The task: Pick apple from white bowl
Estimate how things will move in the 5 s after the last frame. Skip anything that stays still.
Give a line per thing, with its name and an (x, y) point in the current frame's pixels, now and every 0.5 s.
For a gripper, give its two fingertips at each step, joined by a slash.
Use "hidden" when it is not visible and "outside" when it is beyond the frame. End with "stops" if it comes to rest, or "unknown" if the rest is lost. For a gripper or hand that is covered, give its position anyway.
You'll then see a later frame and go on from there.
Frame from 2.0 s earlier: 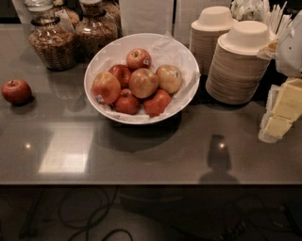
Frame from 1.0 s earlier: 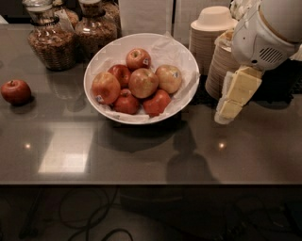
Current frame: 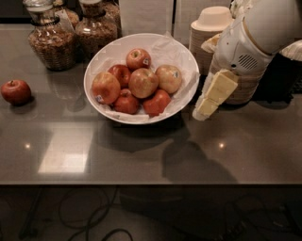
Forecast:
robot gripper with yellow fingers: (199, 118)/(202, 47) (178, 114)/(187, 47) (164, 113)/(176, 46) (154, 116)/(164, 47) (148, 120)/(151, 49) (146, 112)/(148, 42) (147, 103)/(147, 37) (148, 102)/(148, 40) (152, 107)/(152, 49) (150, 108)/(150, 49) (148, 109)/(147, 47)

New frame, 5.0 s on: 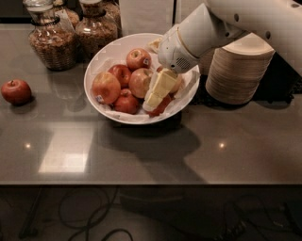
robot gripper with yellow fingers: (148, 109)/(147, 47) (142, 100)/(141, 60) (139, 95)/(139, 65) (139, 93)/(139, 66) (139, 96)/(139, 67) (138, 97)/(139, 67) (140, 104)/(139, 66) (145, 111)/(144, 54) (145, 110)/(145, 56) (142, 104)/(143, 66) (140, 100)/(142, 70)

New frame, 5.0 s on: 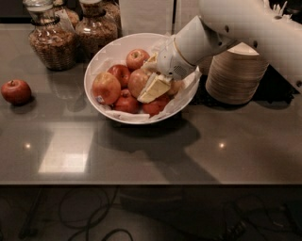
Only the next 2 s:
red-yellow apple: (142, 83) (142, 82) (143, 81) (149, 66) (156, 48)
robot gripper with yellow fingers: (140, 100)/(142, 70) (140, 99)/(142, 69) (141, 98)/(143, 67) (149, 83)/(150, 49) (158, 68)/(157, 31)

